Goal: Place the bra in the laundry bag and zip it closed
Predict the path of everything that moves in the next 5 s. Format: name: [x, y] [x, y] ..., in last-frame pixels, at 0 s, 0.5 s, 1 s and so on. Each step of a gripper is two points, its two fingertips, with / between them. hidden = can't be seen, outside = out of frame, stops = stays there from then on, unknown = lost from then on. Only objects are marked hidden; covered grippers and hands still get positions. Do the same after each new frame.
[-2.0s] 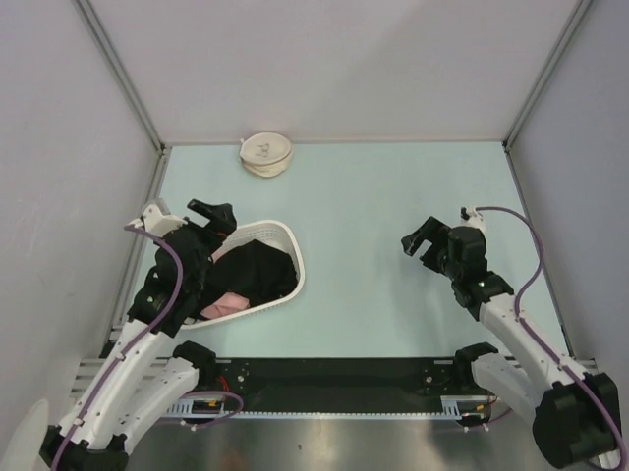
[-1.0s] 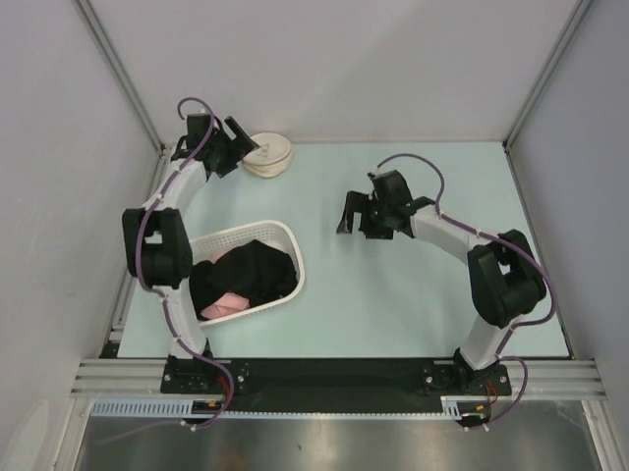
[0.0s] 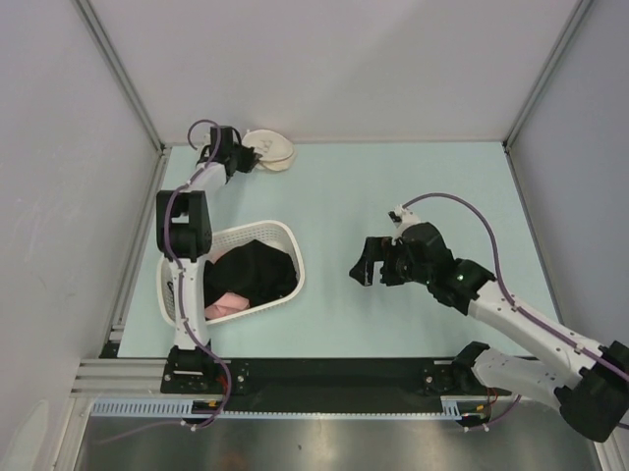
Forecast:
cream mesh laundry bag: [270, 150] [310, 169] [335, 209] [341, 209] [346, 206] [351, 192] [347, 173] [346, 204] [347, 221] stops
robot's left gripper: [260, 157]/[260, 157] [302, 171]/[302, 171] [323, 207]/[323, 207] [328, 207]/[328, 207] [328, 212]/[333, 208] [304, 193]/[319, 190] [297, 199]/[312, 194] [268, 197]/[283, 188] [297, 183]/[308, 181] [298, 196]/[307, 197] [305, 210]/[305, 210]
robot's right gripper: [351, 272]/[380, 270] [346, 245]/[372, 249] [355, 223]/[377, 231] [352, 214]/[370, 226] [364, 208]/[364, 208] [370, 189]/[370, 189] [366, 167]/[366, 167] [362, 199]/[362, 199] [383, 229]/[383, 229] stops

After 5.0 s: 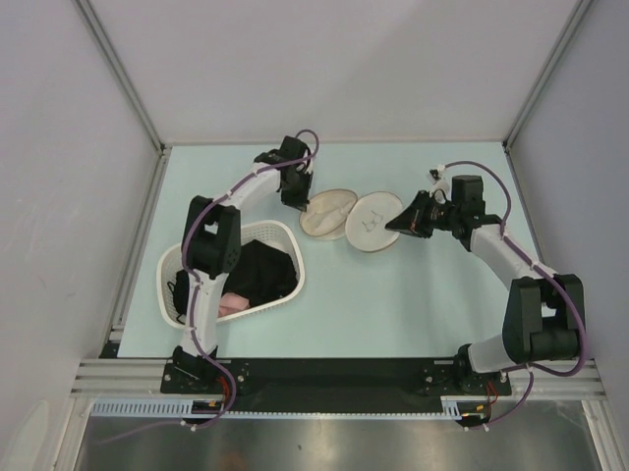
cream mesh laundry bag: [351, 220] [347, 213] [344, 206] [340, 198] [346, 213] stops
black bra: [254, 272] [254, 272] [254, 272] [254, 272] [254, 272] [254, 272] [254, 272] [251, 266] [246, 239] [336, 248] [408, 260]
robot's left gripper: [305, 210]/[305, 210] [303, 174]/[303, 174] [297, 171]/[297, 171] [293, 175]/[300, 174] [228, 219]/[257, 208] [224, 299]/[241, 275] [234, 296]/[240, 285] [225, 262]/[225, 262] [240, 200]/[240, 200] [342, 224]/[342, 224] [426, 233]/[426, 233]
robot's right gripper: [387, 227]/[387, 227] [387, 209]/[387, 209] [395, 190]/[395, 190] [380, 194]/[383, 194] [395, 200]/[422, 204] [349, 264]/[379, 257] [344, 268]/[375, 263] [363, 267]/[395, 263] [366, 269]/[396, 259] [363, 259]/[388, 244] [426, 242]/[465, 241]

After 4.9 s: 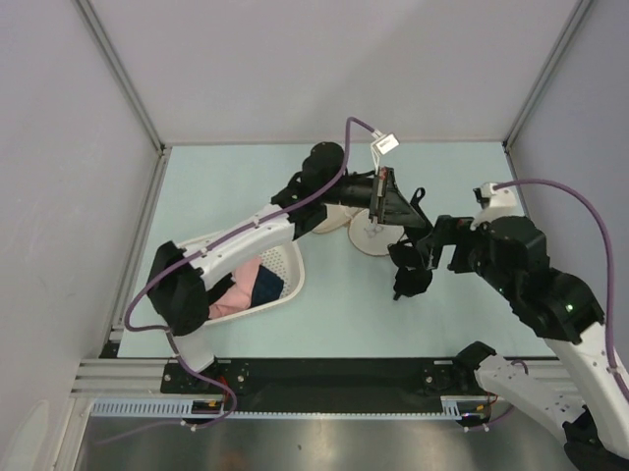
black bra: [411, 255] [396, 285] [383, 297] [382, 297] [381, 295] [381, 291] [380, 286] [381, 285] stops
robot's left gripper: [424, 223]/[424, 223] [362, 302]/[362, 302] [339, 304]/[339, 304] [331, 304]/[331, 304] [356, 273]/[356, 273] [345, 268]/[345, 268] [364, 262]/[364, 262] [396, 275]/[396, 275] [403, 272]/[403, 272] [410, 277]/[410, 277] [412, 276]/[415, 278]
robot's right gripper: [419, 242]/[457, 240] [402, 275]/[436, 274] [383, 281]/[408, 284] [371, 298]/[389, 303] [357, 290]/[375, 296] [400, 264]/[424, 277] [402, 277]/[418, 295] [401, 271]/[415, 284] [404, 276]/[416, 289] [402, 282]/[415, 295] [403, 284]/[412, 295]

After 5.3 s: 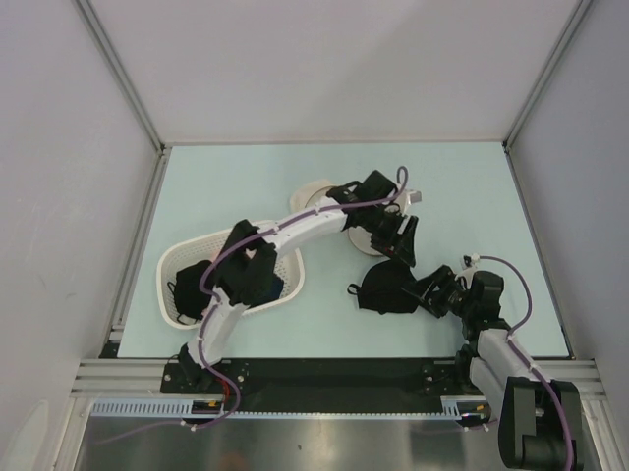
black bra: [386, 287] [385, 279] [386, 247] [386, 253] [385, 257] [382, 256] [383, 259] [375, 260] [351, 269] [341, 316] [335, 338]
robot's left gripper: [399, 259]/[414, 264] [344, 262]/[357, 269] [306, 259]/[321, 265] [330, 264]/[347, 280] [370, 255]/[394, 288] [377, 253]/[396, 282] [386, 260]/[394, 274] [382, 259]/[382, 259] [345, 255]/[345, 255] [339, 305]/[339, 305] [332, 321]/[332, 321]
robot's right gripper: [403, 285]/[411, 295] [404, 290]/[404, 290] [407, 247]/[407, 247] [408, 250]/[408, 250] [405, 256]/[405, 256] [404, 254]/[404, 254] [403, 254]/[403, 254] [398, 250]/[401, 261] [395, 261]/[411, 260] [372, 304]/[374, 280] [339, 334]/[338, 310]

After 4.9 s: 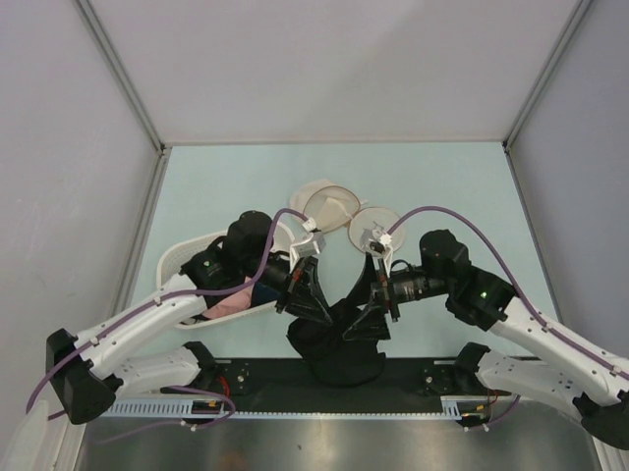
cream mesh laundry bag: [347, 217] [347, 217] [347, 217] [347, 217] [347, 217] [350, 223] [358, 242] [361, 242] [361, 242] [361, 237] [365, 232]
black bra: [336, 338] [332, 340] [349, 296] [366, 251] [377, 222] [380, 226] [391, 232] [383, 223] [367, 240] [360, 242] [363, 235]
robot's left gripper: [333, 320]/[333, 320] [332, 319]/[330, 323] [313, 211]/[325, 216] [309, 191]/[325, 193] [317, 194]/[320, 195] [331, 213]/[331, 213] [337, 241]/[337, 241] [343, 240]/[343, 240] [341, 238]/[341, 238] [349, 234]/[349, 234] [354, 238]/[354, 238]
robot's right gripper: [343, 334]/[342, 306] [338, 323]/[338, 323] [386, 254]/[386, 254] [390, 212]/[390, 212] [383, 210]/[384, 210] [386, 212]/[386, 212] [401, 218]/[401, 218] [395, 209]/[395, 209] [374, 231]/[375, 232] [360, 228]/[360, 228] [373, 211]/[373, 211]

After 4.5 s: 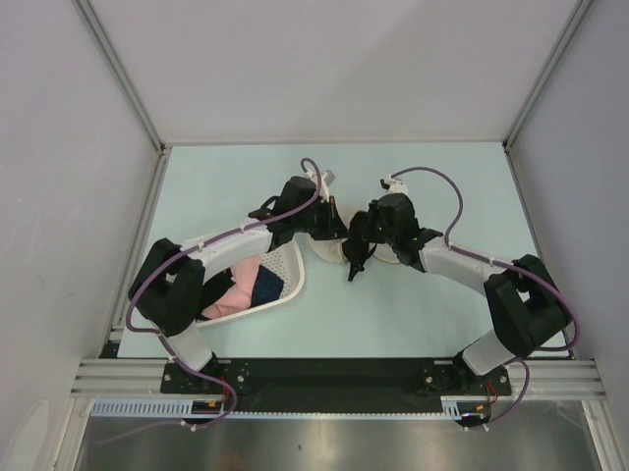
cream mesh laundry bag: [362, 236] [365, 232] [370, 227] [382, 224] [387, 222] [379, 221] [372, 221] stops
black bra: [360, 240] [363, 234] [366, 228] [367, 228] [371, 231] [369, 226] [366, 221] [364, 219] stops
robot's left gripper: [350, 235]/[350, 235] [354, 239]/[354, 239] [365, 245]/[365, 245] [374, 241]/[374, 241] [357, 237]/[362, 236] [333, 203]/[347, 202] [317, 196]/[329, 192] [329, 203]/[341, 201] [341, 202]/[346, 202] [342, 207]/[348, 207] [347, 208]/[347, 208]
robot's right gripper: [361, 226]/[361, 226] [373, 212]/[373, 212] [365, 217]/[366, 218] [380, 217]/[380, 217] [381, 218]/[381, 218] [370, 209]/[371, 209] [353, 207]/[363, 208] [347, 209]/[366, 213] [350, 211]/[369, 217] [354, 210]/[362, 213] [353, 215]/[355, 216]

